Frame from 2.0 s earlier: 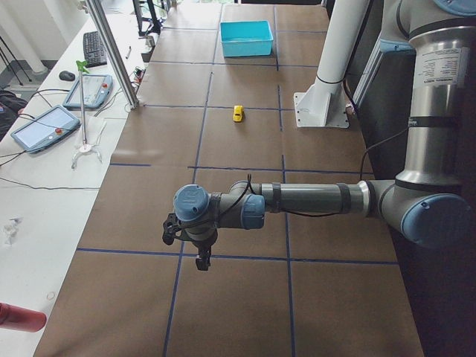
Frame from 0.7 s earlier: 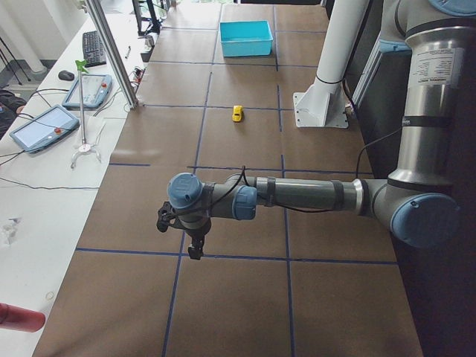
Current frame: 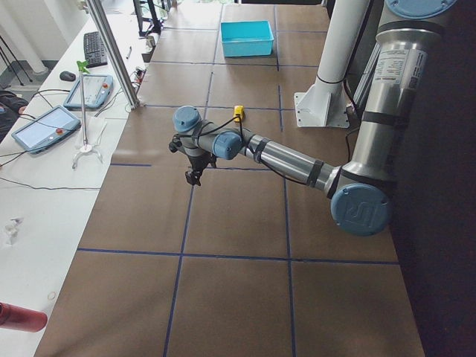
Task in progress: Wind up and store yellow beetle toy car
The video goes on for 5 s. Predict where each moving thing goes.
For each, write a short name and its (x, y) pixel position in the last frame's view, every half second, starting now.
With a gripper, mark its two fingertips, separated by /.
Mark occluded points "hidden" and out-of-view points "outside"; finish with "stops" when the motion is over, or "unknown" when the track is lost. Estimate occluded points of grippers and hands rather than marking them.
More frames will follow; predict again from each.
robot's left gripper: (199, 191)/(212, 174) (206, 150)/(222, 138) (221, 122)/(238, 115) (228, 97)/(244, 91) (232, 84)/(248, 80) (230, 90)/(246, 90) (230, 102)/(246, 103) (231, 100)/(247, 101) (231, 104)/(247, 105) (232, 108)/(248, 109) (232, 109)/(246, 110)

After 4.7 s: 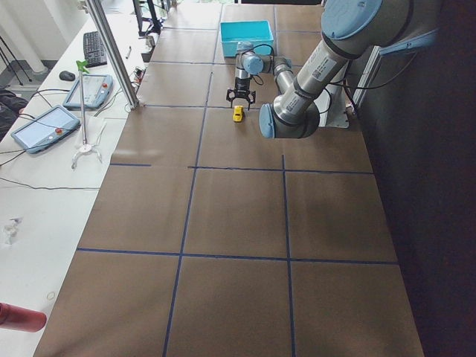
yellow beetle toy car: (238, 113) (236, 112) (234, 110) (232, 106) (230, 102) (229, 103) (230, 105) stops
robot's left gripper: (232, 108)/(248, 110) (233, 110)/(243, 111) (229, 107)/(238, 108) (226, 98)/(235, 99) (226, 96)/(234, 97) (226, 99)/(235, 100) stops

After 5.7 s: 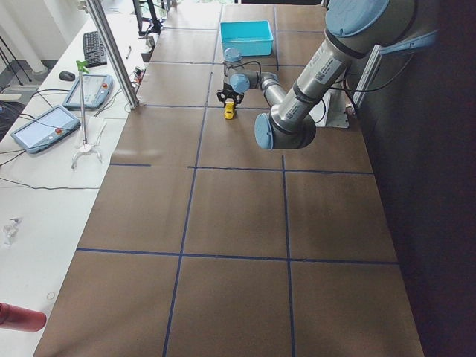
yellow beetle toy car: (229, 110) (230, 113) (230, 116) (231, 118) (232, 120) hidden hidden (241, 60) stops
robot's left gripper: (225, 106)/(234, 107) (225, 109)/(234, 109) (225, 112)/(234, 113) (227, 116)/(236, 117) (228, 117)/(237, 118) (225, 115)/(240, 116) (224, 115)/(240, 116) (223, 114)/(240, 116) (219, 116)/(236, 117) (209, 121)/(226, 120) (206, 125)/(224, 122)

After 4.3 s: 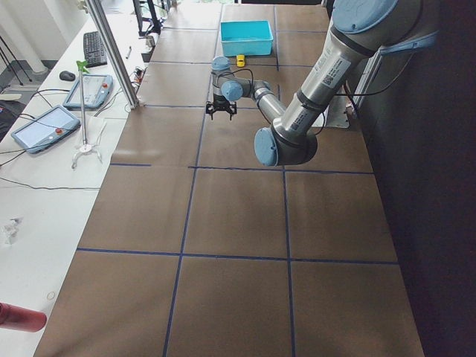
robot's left gripper: (212, 120)/(229, 119) (207, 123)/(224, 120) (204, 133)/(223, 129) (204, 164)/(224, 157) (197, 195)/(216, 183) (196, 232)/(210, 210) (199, 243)/(207, 218) (210, 263)/(213, 236) (213, 267)/(215, 240) stops
robot's right gripper: outside outside outside (228, 7)/outside (233, 20)/(225, 13) (243, 32)/(233, 26) (246, 42)/(233, 39) (243, 53)/(229, 51) (244, 54)/(230, 53) (246, 57)/(232, 56) (244, 59)/(233, 58)

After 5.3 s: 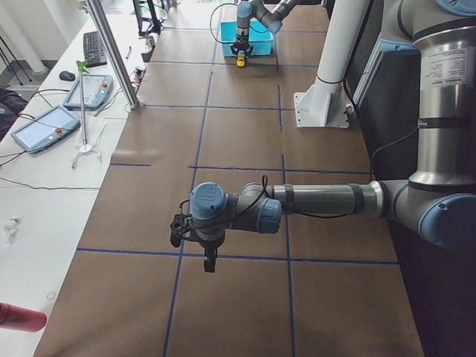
yellow beetle toy car: (241, 60) (241, 49) (242, 43) (243, 36) (244, 33) (245, 36) (245, 39) stops
robot's right gripper: (241, 58)/(234, 58) (242, 46)/(235, 45) (246, 26)/(239, 25) (244, 26)/(237, 25) (244, 33)/(237, 33) (245, 39)/(239, 39) (246, 41)/(239, 41) (248, 39)/(235, 39) (246, 31)/(232, 30) (239, 9)/(227, 6) outside

